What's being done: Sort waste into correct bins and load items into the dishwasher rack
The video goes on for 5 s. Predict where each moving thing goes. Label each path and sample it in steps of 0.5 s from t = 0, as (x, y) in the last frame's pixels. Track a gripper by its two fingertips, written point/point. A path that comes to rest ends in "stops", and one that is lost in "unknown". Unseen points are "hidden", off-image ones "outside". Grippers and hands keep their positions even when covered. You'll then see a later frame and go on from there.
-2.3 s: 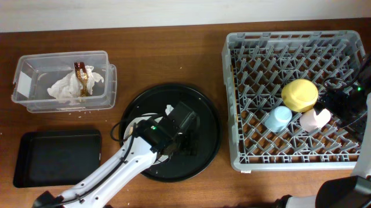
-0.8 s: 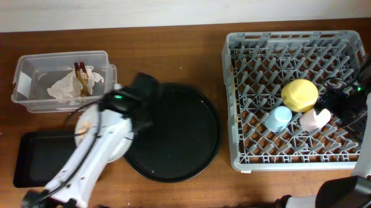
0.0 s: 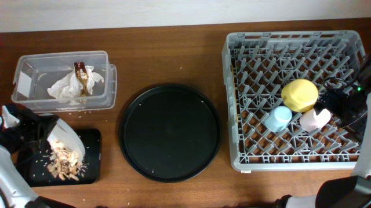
white plate: (66, 142) (70, 142) (82, 141) (118, 139) (154, 138) (166, 137) (166, 137) (166, 137) (166, 137) (182, 116) (220, 85)
robot's left gripper: (58, 117)/(58, 117) (46, 119)/(46, 119) (63, 126)/(63, 126) (175, 120)/(175, 120) (172, 130)/(185, 131) (30, 143)/(62, 114) (27, 149)/(53, 118) stops
robot's right gripper: (319, 115)/(348, 136) (319, 115)/(348, 137) (319, 115)/(348, 136) (318, 115)/(347, 137) (318, 115)/(347, 137) (318, 115)/(347, 137) (293, 99)/(316, 120) (163, 138)/(189, 127) (182, 129)/(200, 125) (188, 131)/(188, 131) (284, 77)/(284, 77)

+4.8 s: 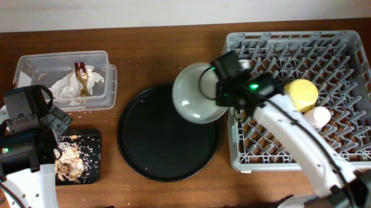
white plate: (201, 93) (241, 75) (247, 73) stops
robot's left gripper: (28, 149)/(54, 118) (28, 149)/(54, 118) (28, 149)/(54, 118) (28, 149)/(54, 118) (28, 149)/(53, 118) (28, 149)/(53, 118) (28, 149)/(53, 118) (88, 144)/(115, 132) (93, 134)/(122, 129) (89, 134)/(121, 132) (89, 134)/(121, 132)
robot's right gripper: (231, 94)/(231, 94) (286, 75)/(286, 75) (245, 77)/(281, 82) (275, 149)/(311, 157) (258, 131)/(283, 137) (258, 126)/(286, 124) stops

